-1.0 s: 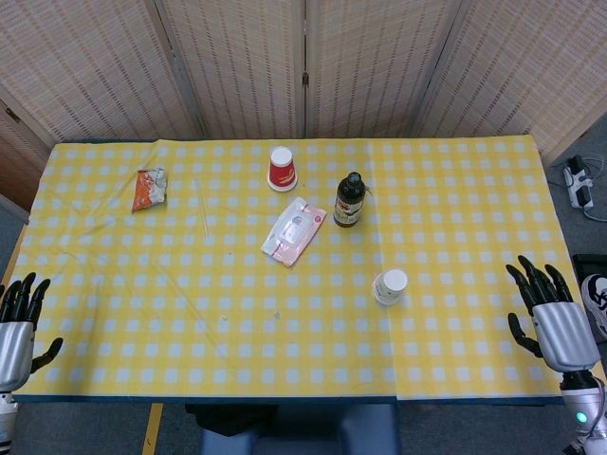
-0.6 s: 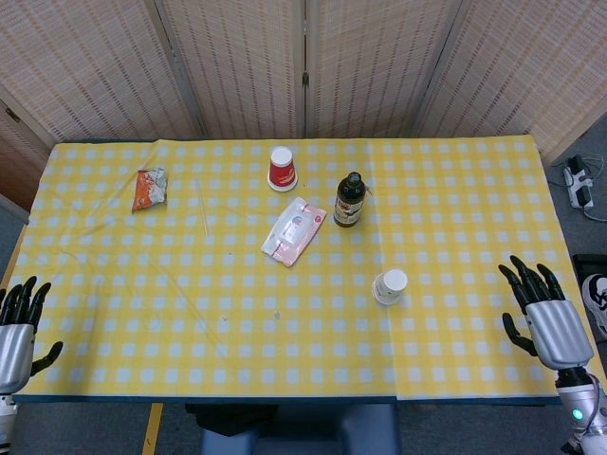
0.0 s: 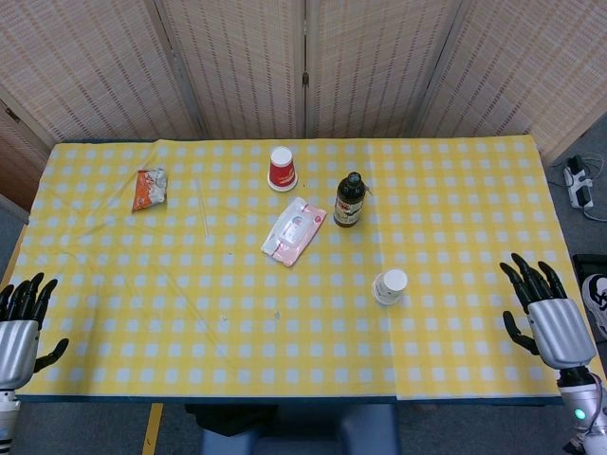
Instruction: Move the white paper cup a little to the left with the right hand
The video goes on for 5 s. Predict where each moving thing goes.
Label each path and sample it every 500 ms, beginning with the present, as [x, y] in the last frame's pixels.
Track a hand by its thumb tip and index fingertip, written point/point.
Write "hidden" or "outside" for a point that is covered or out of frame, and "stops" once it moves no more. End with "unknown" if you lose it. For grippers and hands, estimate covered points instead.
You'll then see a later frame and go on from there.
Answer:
white paper cup: [390, 286] [390, 286] [390, 286] [390, 286] [390, 286] [390, 286] [391, 285] [390, 284] [392, 279] [376, 280] [358, 285]
right robot hand: [506, 313]/[501, 264] [467, 304]/[452, 259] [422, 311]/[399, 262] [405, 301]/[383, 254] [400, 299]/[380, 260] [398, 294]/[384, 264] [398, 291]/[386, 267] [399, 289]/[388, 265] [402, 286]/[389, 260] [386, 288]/[372, 262] [366, 291]/[352, 267]

